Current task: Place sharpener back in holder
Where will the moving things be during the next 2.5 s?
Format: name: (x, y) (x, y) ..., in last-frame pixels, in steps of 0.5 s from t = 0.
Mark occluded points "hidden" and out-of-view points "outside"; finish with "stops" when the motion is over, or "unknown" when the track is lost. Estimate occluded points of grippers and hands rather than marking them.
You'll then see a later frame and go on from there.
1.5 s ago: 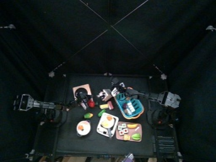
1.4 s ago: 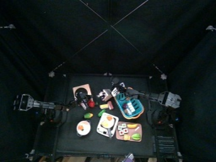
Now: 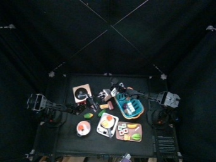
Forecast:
robot's left gripper: (100, 99) (100, 99) (102, 98) (103, 98) (105, 97) (105, 97)

